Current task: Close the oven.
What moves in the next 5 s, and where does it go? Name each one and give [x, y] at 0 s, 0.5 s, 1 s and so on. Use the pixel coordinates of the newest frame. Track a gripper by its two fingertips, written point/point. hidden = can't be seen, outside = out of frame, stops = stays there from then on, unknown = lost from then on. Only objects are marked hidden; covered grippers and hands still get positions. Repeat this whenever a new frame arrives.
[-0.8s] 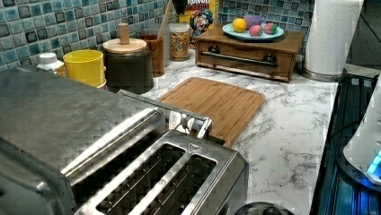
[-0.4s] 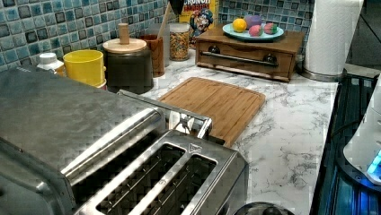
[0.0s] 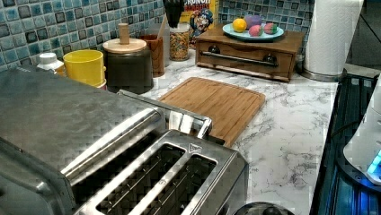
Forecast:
toaster oven door with metal handle: [146, 127] [146, 127] [146, 127] [146, 127] [146, 127] [146, 127] [146, 127] [144, 122] [139, 116] [129, 110] [118, 107]
black robot gripper: [175, 27]/[171, 27] [187, 53]/[184, 52] [187, 68]/[183, 66] [178, 88]/[175, 86] [172, 109]/[168, 107] [174, 116]/[170, 114] [173, 117]/[170, 115] [171, 111]/[168, 109] [161, 100]/[157, 98] [138, 94]/[134, 93] [118, 91]/[113, 89]

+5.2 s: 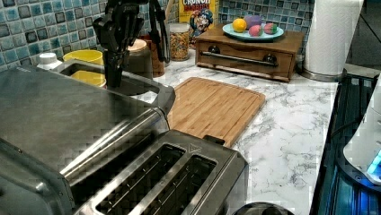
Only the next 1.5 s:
black robot gripper: [115, 88]/[110, 87] [117, 76]/[113, 74] [118, 53]/[114, 52] [120, 43]/[116, 42]

